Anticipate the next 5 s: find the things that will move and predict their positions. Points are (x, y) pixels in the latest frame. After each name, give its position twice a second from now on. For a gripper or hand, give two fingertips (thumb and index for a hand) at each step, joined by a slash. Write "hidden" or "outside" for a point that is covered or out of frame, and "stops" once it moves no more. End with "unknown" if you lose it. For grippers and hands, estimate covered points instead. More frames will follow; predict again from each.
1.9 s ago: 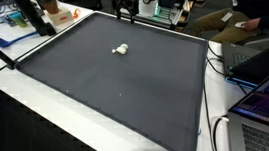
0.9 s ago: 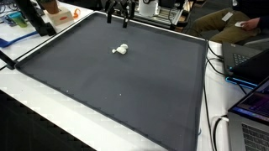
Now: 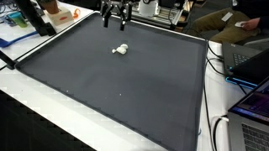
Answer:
gripper: (107, 28)/(122, 31) (110, 33)/(125, 35) (106, 31)/(121, 32) (108, 30)/(125, 30) (115, 33)/(132, 32) (116, 33)/(132, 31) (116, 34)/(132, 34) (114, 35)/(129, 37) (112, 34)/(127, 36) (109, 31)/(125, 33) (112, 33)/(128, 35)

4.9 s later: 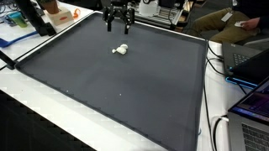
gripper: (110, 32)/(126, 34) (114, 33)/(130, 36) (114, 32)/(130, 35) (116, 33)/(128, 38) (115, 22)/(125, 29) (112, 21)/(123, 28) (107, 18)/(122, 23) outside/(111, 2) outside/(110, 2) (98, 2)/(116, 4) (97, 9)/(113, 11)

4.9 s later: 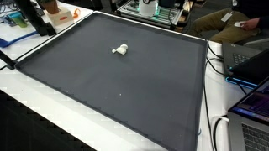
hand on the left: outside outside (224, 2)/(218, 4) outside (223, 1)/(217, 4) (222, 3)/(215, 6) (220, 6)/(213, 10) (221, 5)/(214, 9) outside outside outside
gripper: (97, 8)/(114, 11) (96, 9)/(113, 11) (92, 11)/(107, 15) (89, 20)/(105, 25) (89, 24)/(105, 29) (94, 30)/(109, 36) (96, 39)/(110, 44) (99, 41)/(113, 45) (98, 39)/(112, 44) (102, 22)/(121, 27) (116, 22)/(136, 26)

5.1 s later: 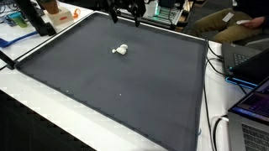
white plastic dough scraper: (244, 22) (245, 27) (244, 26) (230, 26) (216, 21) (161, 13) (148, 12) (144, 12) (144, 11) (139, 12) (131, 13)
hand on the right: (243, 24)/(246, 26) (246, 29)/(244, 31) (245, 28)/(243, 30) (231, 30)/(228, 34) (218, 26)/(215, 29) (166, 18)/(160, 25) (153, 17)/(146, 25) (149, 17)/(142, 24) (194, 27)/(193, 31) (224, 31)/(226, 35) (229, 29)/(231, 33)
gripper: (116, 22)/(137, 25) (116, 21)/(136, 25) (126, 17)/(142, 23) (132, 8)/(146, 13) (132, 8)/(146, 13) (135, 6)/(151, 10) (139, 7)/(150, 10) (143, 10)/(145, 10) (143, 10)/(144, 10) (143, 10)/(144, 10) (140, 11)/(141, 11)

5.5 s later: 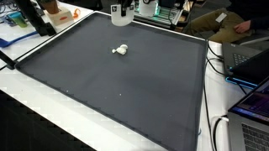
white plastic dough scraper: (122, 15) (119, 20) (117, 27) (118, 34) (120, 35) (120, 36) (119, 39) (119, 43) (119, 43) (121, 44) (122, 44)
gripper: (123, 15)/(123, 15) (119, 19)/(120, 19) (116, 28)/(116, 28) (119, 35)/(120, 35) (120, 36)/(120, 36) (120, 36)/(120, 36) (120, 39)/(120, 39) (119, 43)/(119, 43) (119, 44)/(120, 44) (122, 45)/(122, 45) (123, 45)/(123, 45)

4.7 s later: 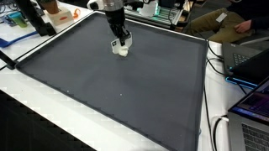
white plastic dough scraper: (122, 44) (123, 44) (123, 44) (121, 44) (117, 44) (112, 42) (125, 26) (136, 13) (141, 12) (169, 12) (205, 11)
hand on the right: (235, 27)/(236, 31) (235, 27)/(236, 31) (235, 27)/(236, 31) (235, 27)/(236, 31) (235, 27)/(236, 31) (234, 27)/(236, 31) (228, 26)/(228, 29) (213, 21)/(210, 25) (182, 15)/(178, 19) (173, 16)/(168, 22) (208, 16)/(204, 20)
hand on the left: outside (232, 1)/(228, 2) (226, 2)/(220, 3) (220, 1)/(216, 2) outside outside outside outside outside outside outside
gripper: (122, 45)/(123, 45) (124, 44)/(124, 45) (124, 44)/(124, 45) (121, 44)/(121, 45) (117, 45)/(117, 45) (113, 43)/(113, 43) (123, 24)/(123, 24) (136, 12)/(137, 13) (139, 13)/(140, 13) (155, 7)/(158, 7) outside/(152, 2)

